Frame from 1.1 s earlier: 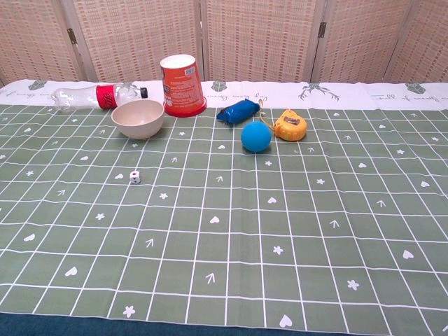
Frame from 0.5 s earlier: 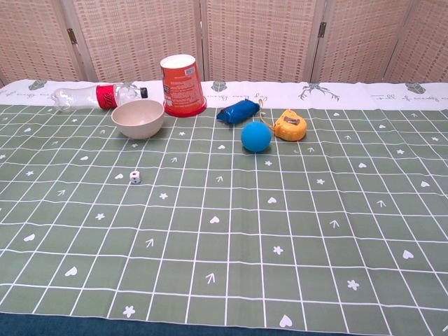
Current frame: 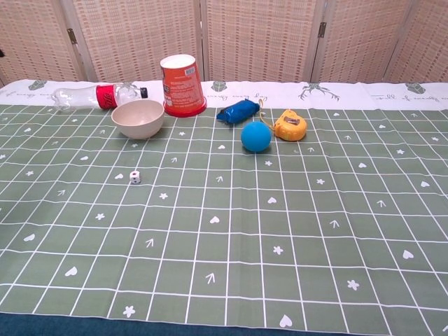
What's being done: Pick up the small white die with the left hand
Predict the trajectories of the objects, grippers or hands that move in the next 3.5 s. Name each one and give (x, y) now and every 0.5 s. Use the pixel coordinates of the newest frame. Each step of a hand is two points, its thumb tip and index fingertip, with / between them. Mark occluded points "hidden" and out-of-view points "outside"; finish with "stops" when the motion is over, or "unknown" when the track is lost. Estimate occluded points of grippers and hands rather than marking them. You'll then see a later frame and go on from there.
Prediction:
small white die: (135, 177) (135, 177) (135, 177) (135, 177) (135, 177) (137, 174) (137, 160) (136, 46)
left robot hand: (0, 91)/(3, 55) (76, 140)/(104, 106) (114, 161)/(130, 145) (126, 176)/(136, 163) (130, 180)/(136, 171) (135, 177)/(139, 169) (135, 164)/(139, 155) (126, 43)/(141, 15)

